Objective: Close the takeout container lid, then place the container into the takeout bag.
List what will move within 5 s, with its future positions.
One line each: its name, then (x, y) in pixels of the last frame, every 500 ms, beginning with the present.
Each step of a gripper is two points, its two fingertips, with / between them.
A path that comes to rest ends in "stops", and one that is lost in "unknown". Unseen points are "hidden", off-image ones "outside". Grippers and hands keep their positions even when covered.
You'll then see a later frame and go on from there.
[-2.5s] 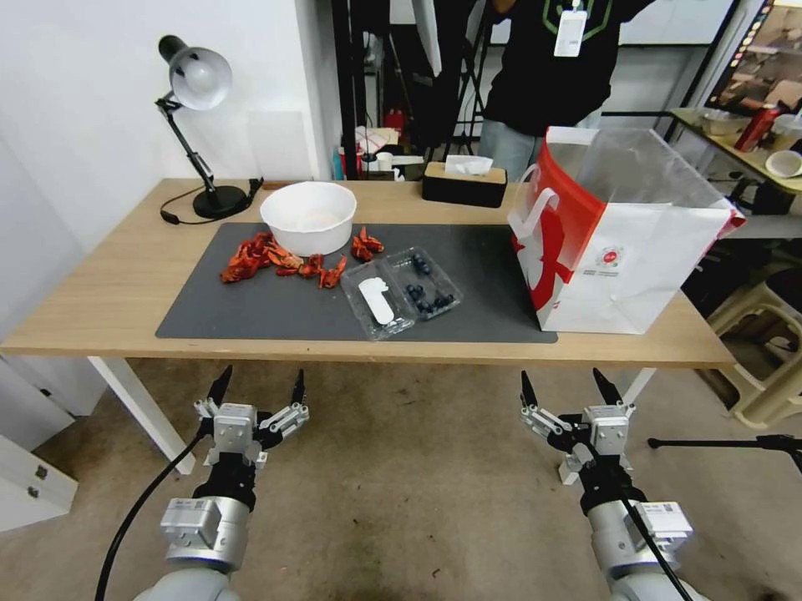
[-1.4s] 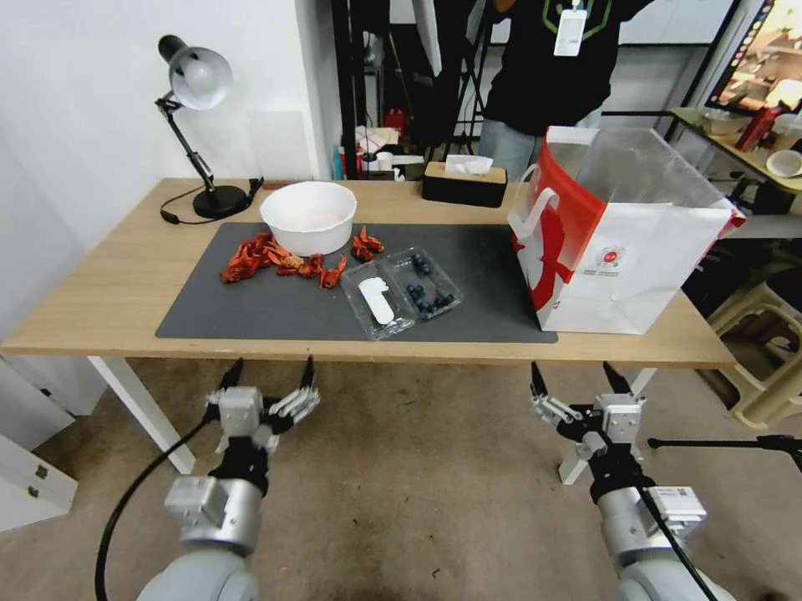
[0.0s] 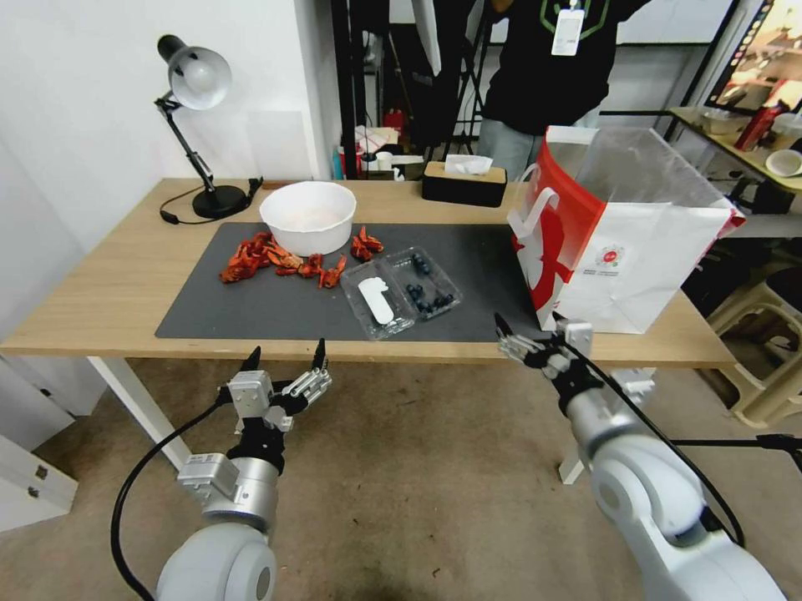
robot's left gripper: (263, 349)/(323, 341) (255, 352)/(315, 342) (251, 355)/(311, 344) stops
robot's right gripper: (552, 313)/(498, 315) (514, 284)/(464, 286) (501, 285)/(452, 286) (497, 289)/(450, 290) (499, 292)/(452, 294) (500, 295)/(453, 298) (500, 302)/(452, 304) (496, 302)/(448, 304) (494, 301)/(446, 302) (508, 273)/(457, 274) (553, 272)/(495, 278)

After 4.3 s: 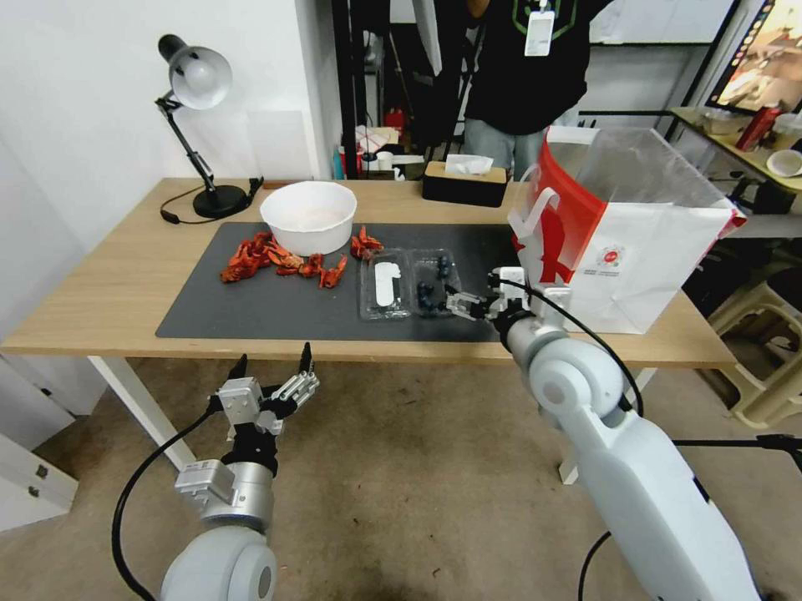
robot's left gripper: (249, 356)/(309, 345) (249, 356)/(308, 345) (249, 357)/(308, 347) (251, 356)/(311, 347) (254, 355)/(313, 347) (311, 341)/(349, 321) (364, 339)/(377, 299) (377, 333)/(389, 291) (388, 323)/(399, 281) (394, 319)/(405, 277) (383, 310)/(396, 270)
robot's right gripper: (498, 286)/(448, 285) (536, 267)/(481, 271) (575, 293)/(511, 299) (563, 340)/(499, 344) (561, 341)/(498, 344) (566, 343)/(503, 346) (575, 347)/(512, 349) (583, 349)/(519, 349) (588, 345)/(524, 344) stops

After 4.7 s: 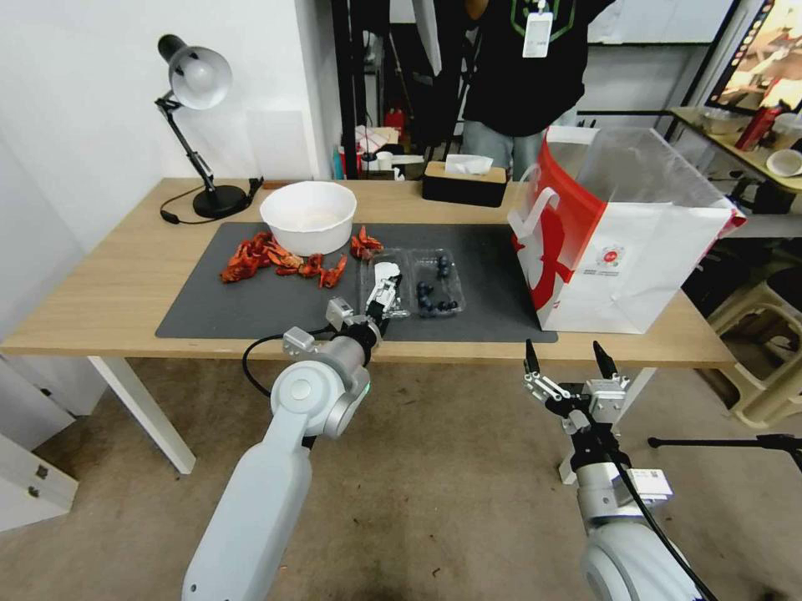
clear plastic blueberry container: (411, 284) (414, 280) (417, 275) (423, 270) (431, 268) stops
robot's left gripper: (391, 319)/(402, 277) (383, 304)/(398, 267) (392, 290)/(417, 262) (397, 277)/(423, 251) (409, 272)/(439, 250) (419, 277)/(443, 245) (426, 281)/(446, 247) (426, 279)/(439, 268) (438, 277)/(438, 277) (451, 284)/(452, 284) (448, 286)/(448, 286)
robot's right gripper: (593, 343)/(528, 342) (590, 344)/(526, 343) (593, 346)/(528, 345) (598, 347)/(533, 345) (601, 348)/(535, 346) (605, 350)/(539, 348) (606, 351)/(539, 349) (607, 348)/(541, 345) (617, 331)/(556, 320) (595, 329)/(547, 308) (552, 303)/(514, 279)

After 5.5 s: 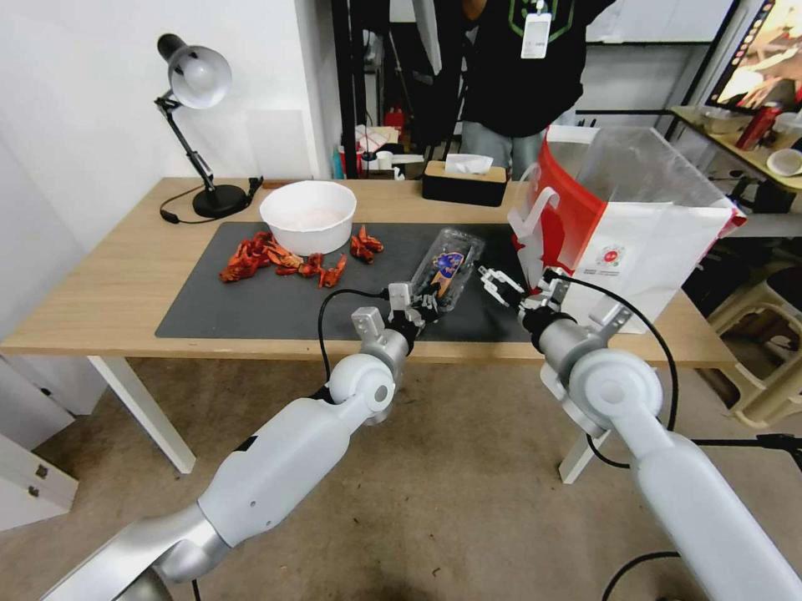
clear plastic blueberry container: (447, 269) (447, 269) (448, 271) (449, 273) (450, 274) (451, 275) (451, 275) (451, 275) (451, 274) (449, 271) (447, 242)
robot's left gripper: (439, 286)/(439, 286) (438, 285)/(439, 285) (438, 285)/(439, 285) (438, 286)/(438, 286) (437, 285)/(437, 285) (412, 262)/(431, 262) (365, 266)/(408, 272) (308, 278)/(357, 290) (256, 308)/(310, 318) (219, 349)/(275, 350) (219, 353)/(276, 354)
robot's right gripper: (510, 288)/(477, 263) (497, 285)/(466, 259) (478, 280)/(449, 256) (460, 280)/(448, 270) (456, 280)/(456, 280) (458, 280)/(458, 280) (458, 280)/(458, 280) (458, 280)/(458, 280) (458, 279)/(458, 279) (457, 279)/(457, 279) (454, 250)/(454, 249)

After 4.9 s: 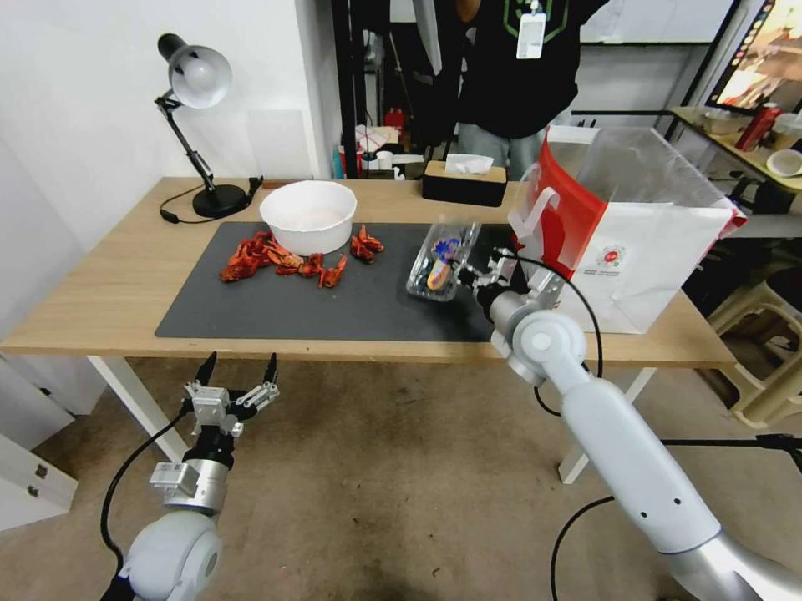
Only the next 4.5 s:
clear plastic blueberry container: (442, 259) (466, 175) (556, 102) (627, 108) (619, 148) hidden hidden hidden hidden hidden
robot's left gripper: (218, 354)/(275, 355) (217, 350)/(274, 351) (220, 346)/(277, 348) (227, 343)/(284, 346) (230, 342)/(287, 345) (231, 341)/(289, 344) (231, 342)/(288, 345) stops
robot's right gripper: (453, 259)/(452, 259) (476, 181)/(476, 181) (563, 105)/(563, 105) (650, 115)/(650, 115) (640, 155)/(633, 146) (676, 129)/(655, 95) (633, 132)/(595, 114) (572, 235)/(515, 248) (581, 299)/(520, 308) (573, 349)/(514, 353)

